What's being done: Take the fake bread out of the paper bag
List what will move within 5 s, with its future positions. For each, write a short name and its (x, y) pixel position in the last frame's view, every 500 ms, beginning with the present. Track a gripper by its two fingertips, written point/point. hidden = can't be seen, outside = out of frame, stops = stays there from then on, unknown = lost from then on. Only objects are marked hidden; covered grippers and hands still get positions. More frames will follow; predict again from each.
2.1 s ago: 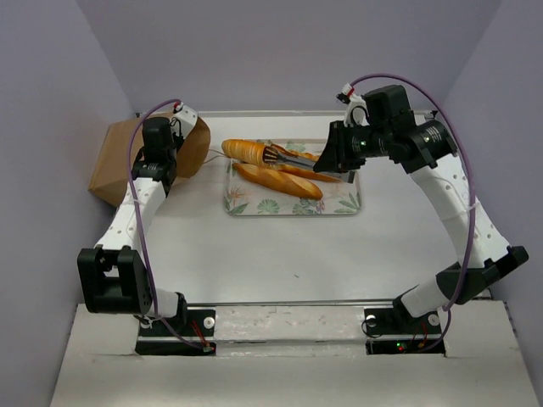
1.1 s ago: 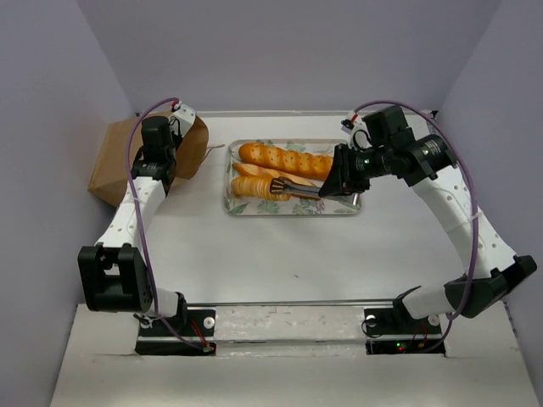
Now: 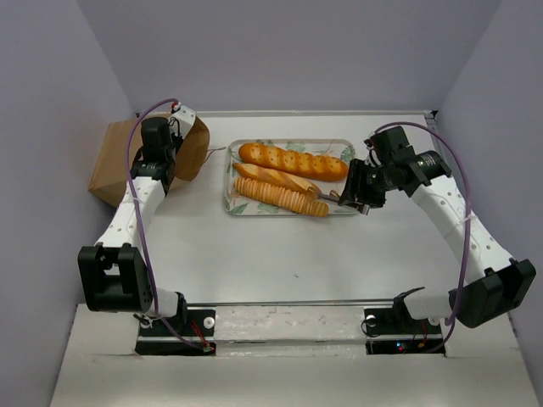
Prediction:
brown paper bag: (148, 158) (152, 161) (163, 172) (164, 178) (165, 179) (166, 180) (167, 179) (168, 178) (165, 176) (166, 176) (174, 177)
metal tongs: (335, 199) (332, 179) (278, 166) (236, 185) (225, 184) (216, 182) (209, 180) (206, 177) (212, 172) (216, 172) (215, 177)
robot's left gripper: (158, 143)/(158, 143) (165, 148)/(165, 148) (170, 172)/(170, 172) (171, 177)/(171, 177) (174, 178)/(174, 178) (180, 182)/(180, 182) (184, 180)/(184, 180) (184, 177)/(184, 177) (180, 174)/(180, 174) (174, 170)/(174, 170) (183, 172)/(183, 172)
robot's right gripper: (340, 203)/(354, 206) (342, 180)/(352, 181) (276, 170)/(282, 167) (243, 188)/(249, 184) (233, 193)/(242, 191) (225, 184)/(235, 186) (217, 181)/(227, 184) (216, 187)/(219, 188) (219, 186)/(219, 186) (227, 178)/(227, 178) (225, 189)/(227, 189)

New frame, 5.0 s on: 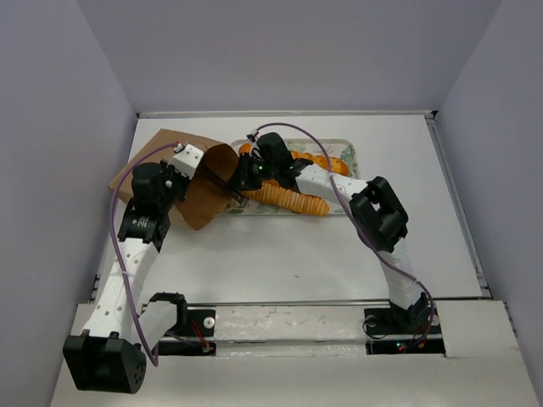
metal tongs: (215, 176) (214, 185) (216, 189) (214, 192) (206, 191) (198, 192) (198, 192) (200, 192) (206, 191) (209, 189) (217, 188)
robot's left gripper: (182, 171)/(182, 171) (186, 175)/(186, 175) (188, 175)/(188, 175) (193, 168)/(193, 168) (192, 168)/(192, 168) (191, 168)/(191, 168) (191, 168)/(191, 168) (191, 174)/(191, 174) stops
robot's right gripper: (225, 188)/(227, 189) (226, 188)/(233, 190) (228, 198)/(235, 201) (222, 205)/(230, 208) (216, 207)/(226, 209) (213, 210)/(225, 207) (217, 210)/(224, 207) (218, 210)/(224, 209) (211, 202)/(220, 205) (222, 200)/(228, 202) (228, 198)/(250, 198)

